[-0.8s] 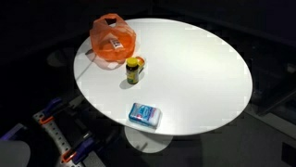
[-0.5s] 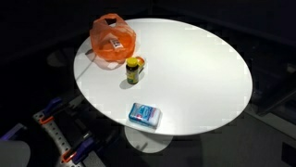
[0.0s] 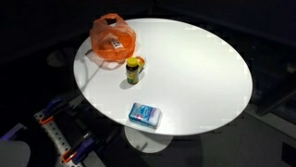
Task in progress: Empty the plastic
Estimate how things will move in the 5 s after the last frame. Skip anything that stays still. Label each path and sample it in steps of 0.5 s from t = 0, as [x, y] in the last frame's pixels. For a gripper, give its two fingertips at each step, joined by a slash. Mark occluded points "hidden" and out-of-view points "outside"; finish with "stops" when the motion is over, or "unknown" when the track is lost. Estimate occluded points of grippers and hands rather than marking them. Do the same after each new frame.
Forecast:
gripper: outside outside [84, 4]/outside [89, 9]/[69, 2] [104, 24]/[84, 19] [111, 39]/[91, 36] [113, 38]/[94, 35] [117, 41]/[99, 40] [119, 43]/[101, 43] [123, 43]/[107, 45] [122, 44]/[108, 46]

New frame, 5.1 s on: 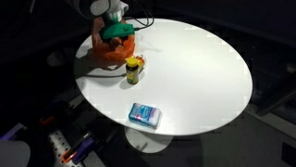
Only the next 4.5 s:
orange plastic bag: [113, 39] [118, 37] stops
white bottle with black label: [117, 44] [121, 41] [118, 38] [121, 34] [138, 33] [154, 51] [150, 78] [140, 96] [138, 100] [140, 100]
blue and white container: [145, 115] [145, 115] [145, 115] [145, 115] [145, 115] [145, 115] [145, 115] [145, 116] [147, 121] [147, 121]
gripper: [122, 45]/[110, 47] [125, 43]/[117, 45] [123, 41]/[114, 41] [125, 39]/[115, 39] [144, 35]/[133, 34] [165, 53]/[153, 50] [157, 85]/[145, 81] [144, 102]/[133, 96] [143, 106]/[123, 93] [129, 95]/[108, 79]

